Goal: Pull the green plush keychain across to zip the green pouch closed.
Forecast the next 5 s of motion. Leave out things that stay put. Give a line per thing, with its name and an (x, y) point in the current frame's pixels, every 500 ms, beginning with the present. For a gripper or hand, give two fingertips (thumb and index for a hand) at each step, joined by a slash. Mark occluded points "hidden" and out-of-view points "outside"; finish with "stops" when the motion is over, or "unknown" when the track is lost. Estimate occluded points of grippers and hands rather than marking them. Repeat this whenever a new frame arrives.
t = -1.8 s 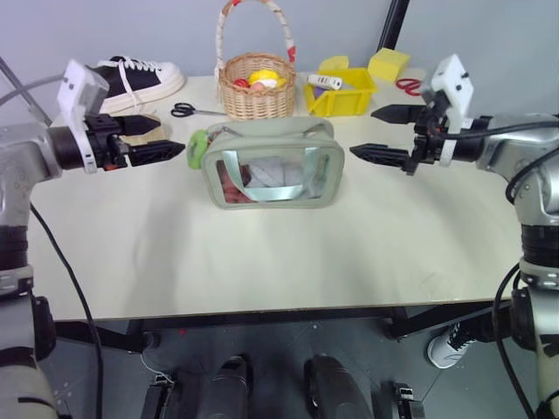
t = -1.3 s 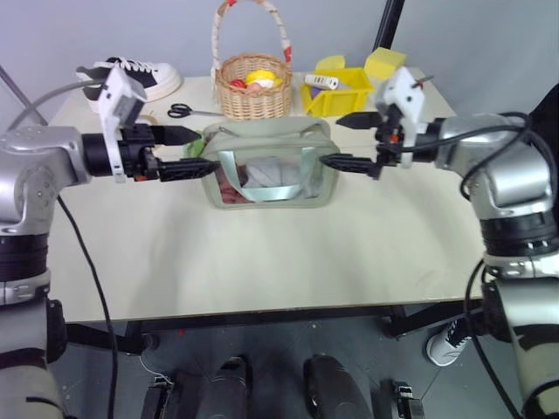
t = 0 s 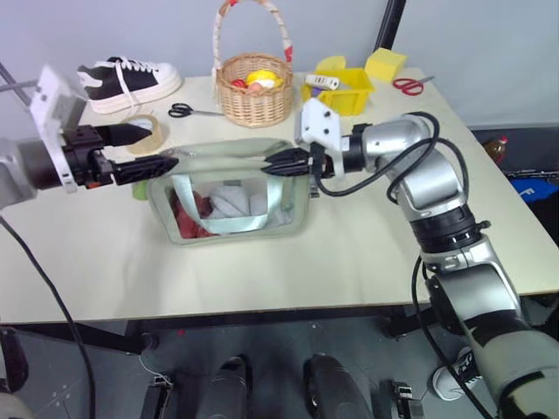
green zip pouch with clear window: (229, 191) (227, 202) (228, 201) (230, 204) (228, 204) (226, 204) (225, 204) (225, 204) (226, 202) (229, 200) (233, 200)
green plush keychain: (142, 181) (143, 198) (144, 193) (145, 195) (144, 194) (161, 180) (192, 164) (201, 166) (202, 162) (206, 157) (210, 157)
left gripper: (153, 132)/(179, 161) (143, 135)/(170, 163) (78, 137)/(110, 161) (91, 173)/(121, 193) (126, 182)/(144, 195) (158, 175)/(160, 180) (181, 143)/(190, 157) (172, 150)/(189, 177) (161, 188)/(172, 206) (168, 194)/(174, 199) (172, 194)/(178, 199)
right gripper: (264, 160)/(260, 169) (266, 184)/(264, 197) (283, 168)/(280, 196) (284, 190)/(280, 201) (283, 192)/(279, 202) (281, 190)/(278, 199) (279, 187)/(276, 196) (278, 185)/(274, 194) (276, 183)/(272, 193) (266, 157)/(262, 177) (231, 130)/(228, 161)
human hand: outside outside (525, 150)/(525, 157) (526, 158)/(526, 167) (546, 183)/(548, 192) (529, 168)/(530, 177) (507, 152)/(507, 163) (528, 170)/(531, 181) (536, 170)/(537, 181) (514, 150)/(515, 160) (519, 164)/(522, 174)

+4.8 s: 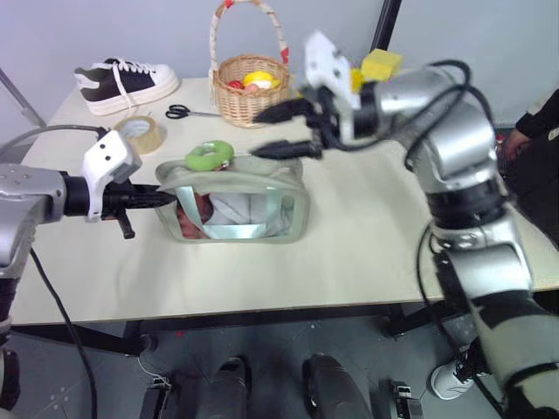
green zip pouch with clear window: (232, 200) (235, 200) (237, 203) (237, 203) (239, 203) (239, 203) (242, 203) (239, 201) (237, 200) (237, 200) (244, 209)
green plush keychain: (210, 156) (211, 158) (221, 159) (257, 167) (260, 168) (264, 166) (338, 154) (326, 189) (314, 223) (314, 223) (318, 230)
left gripper: (171, 194)/(177, 199) (173, 194)/(179, 198) (176, 197)/(183, 202) (177, 197)/(183, 203) (182, 197)/(188, 203) (183, 198)/(190, 203) (184, 198)/(190, 203) (179, 190)/(196, 211) (174, 182)/(202, 219) (174, 182)/(202, 219) (183, 223)/(212, 242)
right gripper: (252, 120)/(249, 153) (200, 146)/(197, 175) (215, 155)/(214, 161) (323, 155)/(323, 158) (270, 141)/(266, 182) (270, 167)/(265, 180) (346, 155)/(341, 163) (330, 191)/(317, 208) (314, 228)/(293, 252) (314, 228)/(293, 252) (321, 238)/(297, 258)
human hand: (505, 151)/(507, 161) (541, 183)/(543, 195) (519, 182)/(521, 191) outside (512, 180)/(513, 189) (506, 177)/(507, 186) outside outside outside outside (550, 210)/(553, 220)

